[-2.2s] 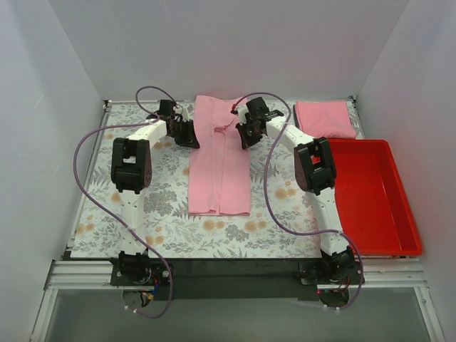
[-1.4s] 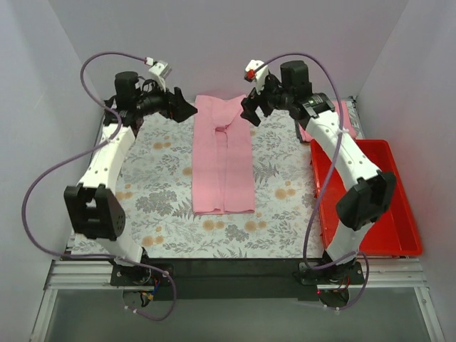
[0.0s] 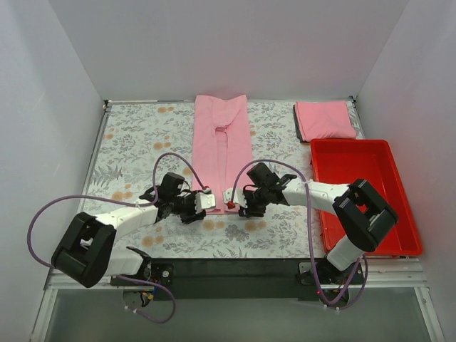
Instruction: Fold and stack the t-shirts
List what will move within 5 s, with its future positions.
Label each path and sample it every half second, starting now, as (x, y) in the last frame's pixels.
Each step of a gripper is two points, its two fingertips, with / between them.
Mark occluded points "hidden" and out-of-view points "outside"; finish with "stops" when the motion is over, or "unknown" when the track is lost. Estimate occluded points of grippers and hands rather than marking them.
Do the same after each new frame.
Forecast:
pink t-shirt: (223, 155) (223, 155) (223, 166) (223, 156) (223, 148) stops
robot's left gripper: (202, 217)/(206, 222) (206, 216)/(206, 216) (203, 227)/(203, 227) (204, 188)/(204, 188) (204, 157)/(204, 157) (203, 150)/(204, 151) (196, 139)/(200, 141) (210, 163)/(212, 160) (208, 179)/(209, 175) (199, 173)/(200, 169) (191, 182)/(194, 184)
robot's right gripper: (246, 217)/(244, 206) (243, 208)/(243, 208) (244, 223)/(244, 223) (242, 187)/(242, 187) (241, 154)/(241, 154) (240, 149)/(240, 147) (240, 139)/(242, 128) (229, 158)/(231, 155) (238, 182)/(239, 182) (243, 177)/(246, 175) (244, 177)/(245, 166)

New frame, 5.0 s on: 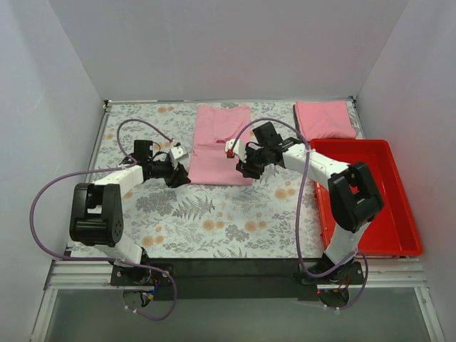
pink t-shirt: (222, 145) (222, 145) (222, 145) (224, 138) (225, 148) (224, 198) (225, 184) (224, 195) (222, 213) (220, 219) (220, 219)
robot's left gripper: (190, 181)/(194, 182) (196, 185)/(199, 189) (196, 185)/(197, 185) (197, 155)/(197, 155) (198, 180)/(198, 180) (195, 200)/(195, 200) (198, 166)/(198, 166) (198, 174)/(198, 174) (194, 198)/(196, 200) (216, 196)/(219, 199) (218, 204)/(221, 206)
robot's right gripper: (244, 176)/(245, 165) (249, 187)/(249, 176) (248, 180)/(248, 180) (250, 157)/(250, 157) (255, 168)/(255, 168) (256, 192)/(256, 192) (254, 161)/(254, 161) (251, 169)/(251, 169) (250, 199)/(251, 192) (238, 171)/(238, 170) (229, 174)/(229, 174)

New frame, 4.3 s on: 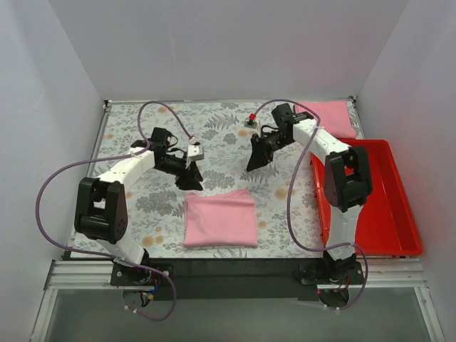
robot's left gripper: (202, 188)/(205, 191) (219, 199)/(223, 202) (219, 206)/(220, 206) (216, 207)/(219, 209) (218, 202)/(218, 202) (216, 201)/(216, 201) (214, 196)/(214, 196) (214, 193)/(214, 193) (206, 184)/(210, 189) (186, 185)/(194, 182) (186, 192)/(194, 188)
robot's right gripper: (246, 171)/(247, 169) (232, 169)/(232, 169) (228, 176)/(228, 176) (223, 181)/(223, 181) (216, 194)/(216, 194) (217, 202)/(217, 202) (217, 203)/(217, 203) (217, 203)/(217, 203) (218, 202)/(218, 201) (217, 194)/(217, 194) (217, 183)/(218, 182)

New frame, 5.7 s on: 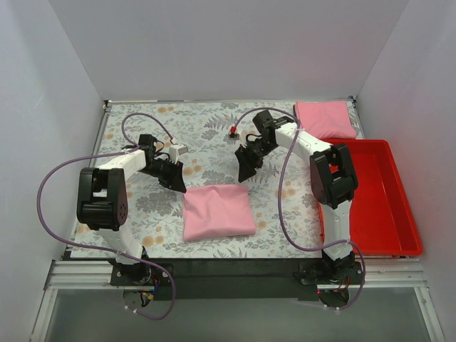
pink t-shirt: (218, 212) (217, 212) (216, 211) (213, 202) (212, 195) (212, 189) stops
robot's left gripper: (188, 191)/(189, 191) (187, 190)/(187, 190) (187, 190)/(187, 190) (184, 183)/(184, 183) (181, 166)/(184, 165) (201, 170)/(203, 167) (206, 206)/(207, 202) (191, 197)/(192, 192) (206, 193)/(211, 190) (232, 207)/(240, 215) (244, 212)/(247, 217)
robot's right gripper: (238, 181)/(242, 175) (241, 185)/(243, 181) (240, 186)/(240, 185) (241, 176)/(241, 176) (238, 166)/(241, 161) (230, 162)/(231, 162) (228, 209)/(228, 210) (233, 200)/(234, 201) (232, 181)/(234, 181) (254, 173)/(261, 175) (256, 175)/(264, 179)

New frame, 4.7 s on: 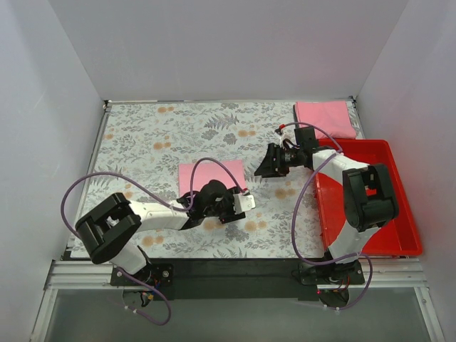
pink t-shirt: (212, 187) (212, 187) (212, 186) (213, 185) (213, 185) (217, 180) (245, 153) (270, 131) (287, 117) (293, 114) (299, 106)
robot's left gripper: (236, 207)/(243, 216) (246, 213)/(247, 215) (247, 208)/(247, 208) (249, 200)/(249, 200) (249, 198)/(249, 198) (236, 190)/(243, 194) (211, 186)/(227, 189) (207, 192)/(225, 193) stops
robot's right gripper: (255, 173)/(262, 175) (256, 176)/(264, 181) (247, 178)/(256, 186) (238, 185)/(245, 192) (232, 177)/(235, 182) (231, 174)/(231, 174) (255, 142)/(255, 142) (286, 110)/(286, 110) (296, 104)/(296, 104) (302, 99)/(303, 99) (309, 93)/(309, 93)

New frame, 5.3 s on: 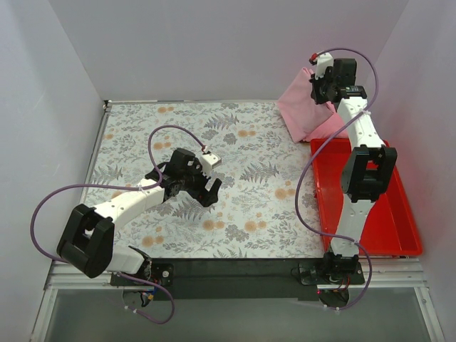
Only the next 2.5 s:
pink t-shirt: (304, 107) (315, 105) (319, 110) (323, 115) stops
robot's left gripper: (205, 194)/(223, 195) (205, 194)/(223, 195) (205, 196)/(224, 197) (206, 196)/(224, 196) (205, 170)/(220, 162) (160, 145)/(170, 127)
robot's right gripper: (313, 93)/(313, 93) (327, 91)/(327, 91) (331, 100)/(331, 100) (337, 105)/(347, 101) (335, 100)/(357, 92) (306, 128)/(326, 119)

